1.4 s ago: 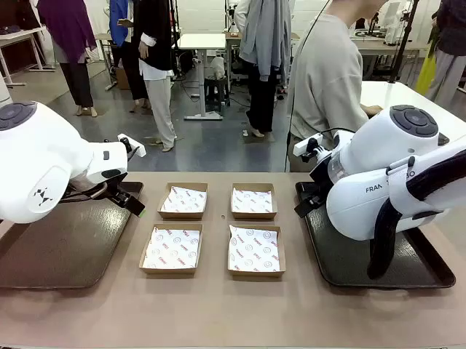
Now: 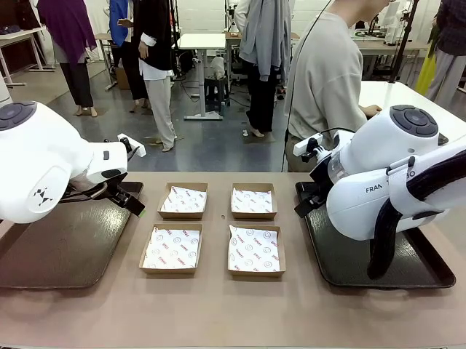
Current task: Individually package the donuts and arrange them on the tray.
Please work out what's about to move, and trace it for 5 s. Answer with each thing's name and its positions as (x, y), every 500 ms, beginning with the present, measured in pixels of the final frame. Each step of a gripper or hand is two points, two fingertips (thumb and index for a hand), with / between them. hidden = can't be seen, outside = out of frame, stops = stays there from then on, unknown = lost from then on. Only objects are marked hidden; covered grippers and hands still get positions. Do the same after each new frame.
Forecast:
small black serving tray: (401, 130) (385, 127) (370, 124) (354, 121) (320, 122) (274, 122) (239, 123) (228, 134) (226, 143) (217, 148) (215, 152)
red glazed donut: hidden hidden hidden (330, 116) (299, 114) (258, 111) (226, 112) (218, 120) (213, 128) (201, 133) (199, 137)
dark donut with white and pink sprinkles: hidden hidden hidden (355, 122) (310, 122) (261, 120) (224, 121) (211, 131) (209, 141) (199, 148) (197, 152)
yellow glazed donut: hidden hidden hidden (341, 111) (319, 114) (280, 114) (249, 115) (242, 124) (239, 132) (230, 136) (228, 139)
chocolate donut with golden sprinkles: hidden hidden hidden (366, 117) (331, 121) (284, 123) (248, 125) (238, 135) (238, 145) (231, 150) (229, 154)
hand on the left: outside outside outside (327, 123)/(325, 129) (283, 116)/(279, 122) (237, 111)/(232, 117) (203, 112)/(198, 116) (190, 120)/(186, 125) (183, 129)/(179, 135) (170, 136)/(166, 142) (167, 140)/(163, 147)
hand on the right: (377, 111)/(383, 111) (372, 110)/(377, 110) (366, 109)/(371, 109) (360, 108)/(366, 108) (346, 116)/(353, 119) (309, 120)/(315, 124) (278, 123)/(283, 127) (273, 135)/(278, 138) (274, 141)/(279, 145) (266, 145)/(271, 148) (265, 148)/(270, 151)
robot's left gripper: (140, 213)/(116, 197) (125, 216)/(101, 199) (105, 227)/(79, 211) (114, 217)/(89, 210) (99, 172)/(92, 198) (49, 167)/(54, 202) (21, 171)/(30, 207) (9, 181)/(17, 217) stops
robot's right gripper: (323, 197)/(299, 214) (347, 213)/(323, 233) (378, 215)/(351, 237) (375, 220)/(346, 236) (386, 209)/(369, 191) (430, 207)/(432, 178) (448, 231)/(457, 202) (461, 230)/outside stops

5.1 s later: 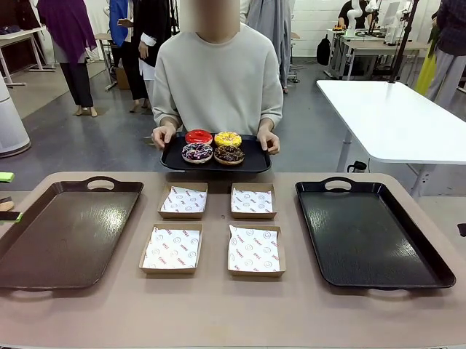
small black serving tray: (216, 153) (218, 149) (221, 146) (224, 143) (224, 141) (225, 140) stops
red glazed donut: (199, 137) (201, 135) (203, 132) (206, 129) (207, 128) (209, 126) stops
dark donut with white and pink sprinkles: (197, 153) (200, 149) (203, 145) (205, 142) (206, 140) (206, 138) (207, 137) stops
yellow glazed donut: (228, 140) (230, 136) (233, 133) (235, 131) (236, 129) (237, 128) stops
chocolate donut with golden sprinkles: (229, 155) (231, 151) (234, 148) (236, 144) (237, 143) (237, 141) (237, 139) stops
hand on the left: (167, 141)/(163, 148) (169, 138)/(166, 144) (172, 135)/(168, 141) (175, 132)/(171, 138) (177, 132)/(173, 137) (180, 132)/(174, 136) (181, 131)/(176, 135) stops
hand on the right: (265, 149)/(270, 152) (267, 146)/(273, 149) (270, 142)/(275, 145) (272, 139)/(277, 142) (272, 138)/(278, 140) (272, 136)/(278, 138) (272, 135)/(278, 137) (271, 135)/(277, 137) (271, 135)/(277, 136) (271, 135)/(277, 136) outside
robot's right gripper: (461, 231)/outside (460, 231)/outside (423, 178)/(421, 146) (348, 141)/(323, 121) (317, 165)/(288, 156) (304, 181)/(274, 176) (304, 181)/(273, 176) (304, 181)/(273, 176) (295, 184)/(264, 180) (287, 187)/(257, 183) (289, 198)/(260, 194)

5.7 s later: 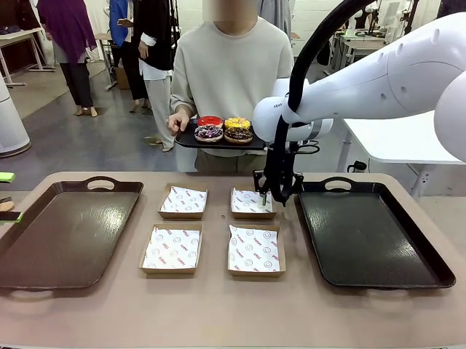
red glazed donut: (210, 123) (209, 121) (208, 120) (208, 119) (209, 117) (208, 110) (206, 104) (215, 109) (244, 139) (249, 148) (263, 146)
paper-lined cardboard box: (253, 201) (253, 201) (250, 195) (249, 176) (250, 155) (250, 152) (250, 149) (250, 148) (250, 148) (250, 149) (265, 147)
hand on the left: (182, 130)/(177, 132) (182, 129)/(176, 132) (181, 129)/(175, 132) (182, 126)/(176, 129) (186, 120)/(179, 125) (197, 112)/(191, 117) (209, 103)/(202, 110) (227, 105)/(219, 113) (254, 130)/(250, 146) (230, 115)/(223, 124) (200, 121)/(193, 127)
robot's right gripper: (285, 205)/(264, 204) (277, 204)/(271, 204) (273, 200)/(272, 200) (271, 171)/(270, 171) (276, 151)/(276, 151) (275, 147)/(274, 147) stops

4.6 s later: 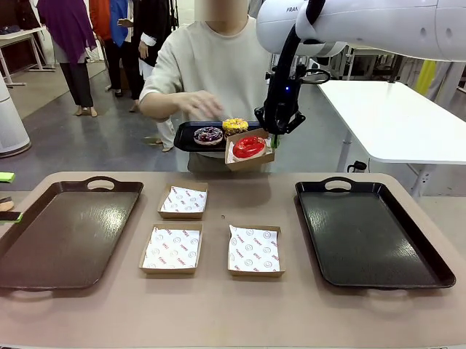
small black serving tray: (226, 137) (222, 140) (220, 141) (225, 139) (231, 138) (235, 135) stops
red glazed donut: (249, 148) (266, 145) (284, 146) (302, 160) (319, 174) (333, 185) (333, 185) (333, 186) (333, 189) (335, 195) (342, 202)
dark donut with white and pink sprinkles: (208, 136) (205, 139) (203, 141) (208, 138) (213, 136) (217, 134) stops
yellow glazed donut: (235, 127) (232, 129) (230, 130) (235, 128) (240, 126) (244, 125) stops
chocolate donut with golden sprinkles: (238, 137) (235, 139) (233, 141) (238, 139) (243, 137) (248, 136) stops
paper-lined cardboard box: (250, 150) (269, 147) (288, 147) (306, 160) (324, 173) (339, 184) (339, 184) (338, 184) (338, 187) (341, 193) (347, 199)
hand on the left: (222, 110)/(214, 117) (195, 124)/(188, 130) (174, 135)/(168, 140) (178, 133)/(173, 137) (183, 130)/(178, 135) (187, 127)/(182, 133) stops
hand on the right: outside outside (267, 129)/(263, 136) (273, 129)/(270, 136) (280, 129)/(276, 136) (285, 129)/(282, 136) stops
robot's left gripper: (11, 181)/(18, 217) (12, 182)/(19, 217) (75, 151)/(60, 179) (124, 144)/(96, 158) (151, 163)/(120, 166) (164, 172)/(136, 174) (165, 173)/(136, 175) (165, 173)/(136, 175) (164, 179)/(135, 180) (171, 184)/(142, 183) (174, 183)/(145, 182)
robot's right gripper: (274, 146)/(274, 146) (275, 146)/(274, 146) (323, 143)/(323, 143) (367, 176)/(367, 176) (364, 185)/(364, 185) (364, 185)/(364, 185) (364, 185)/(364, 185) (364, 185)/(364, 185) (362, 183)/(362, 183) (365, 192)/(365, 192) (376, 198)/(375, 197)

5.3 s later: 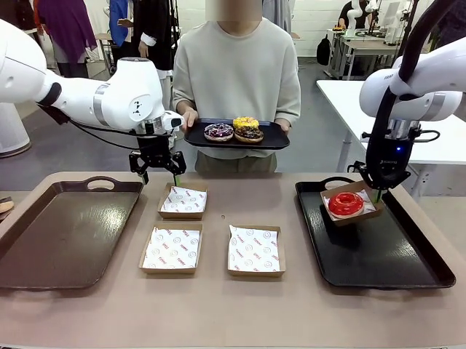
paper-lined cardboard box: (183, 201) (183, 201) (183, 201) (183, 201) (183, 201) (182, 200) (183, 197) (185, 181) (186, 159) (192, 154) (194, 154)
hand on the left: (190, 126)/(185, 132) (190, 126)/(185, 131) (190, 125)/(185, 131) (189, 125)/(185, 131) (189, 125)/(185, 131) (189, 125)/(184, 131) (189, 125)/(184, 130) (187, 121)/(181, 127) (184, 116)/(177, 122) (224, 123)/(216, 129) (229, 132)/(222, 137)
robot's left gripper: (176, 184)/(147, 183) (175, 187)/(147, 185) (175, 194)/(147, 193) (174, 195)/(150, 194) (165, 197)/(160, 197) (164, 196)/(162, 196) (163, 195)/(163, 195) (164, 172)/(164, 172) (165, 152)/(165, 152) (171, 145)/(171, 145) (173, 144)/(172, 144)
robot's right gripper: (376, 201)/(376, 201) (375, 201)/(375, 201) (373, 201)/(373, 201) (377, 200)/(366, 199) (381, 199)/(361, 197) (387, 197)/(356, 194) (384, 194)/(353, 189) (393, 180)/(368, 163) (439, 198)/(426, 170) (462, 217)/(456, 187) outside

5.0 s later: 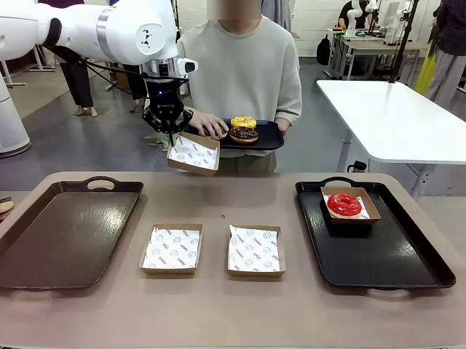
dark donut with white and pink sprinkles: (214, 132) (212, 135) (197, 152) (198, 157) (198, 157) (191, 155) (174, 150) (149, 155) (111, 175) (100, 183) (100, 184)
paper-lined cardboard box: (194, 154) (194, 154) (193, 157) (193, 157) (193, 156) (186, 154) (170, 149) (144, 153) (105, 173) (95, 181) (95, 182)
hand on the left: (229, 132)/(222, 137) (230, 132)/(217, 139) (216, 149)/(206, 160) (205, 131)/(198, 140) (183, 120)/(178, 127) (182, 122)/(177, 127) (182, 126)/(176, 130) (183, 128)/(177, 131) (186, 127)/(181, 132) stops
robot's left gripper: (173, 144)/(172, 144) (173, 144)/(172, 144) (172, 144)/(172, 144) (172, 144)/(172, 144) (172, 144)/(172, 144) (172, 144)/(172, 144) (167, 143)/(167, 143) (116, 140)/(116, 140) (80, 163)/(80, 163) (75, 171)/(75, 171) (75, 171)/(75, 171)
robot's right gripper: outside outside outside outside outside outside (454, 214)/(449, 184) (380, 190)/(355, 169) (333, 205)/(299, 195) (328, 215)/(293, 207) (329, 214)/(294, 206)

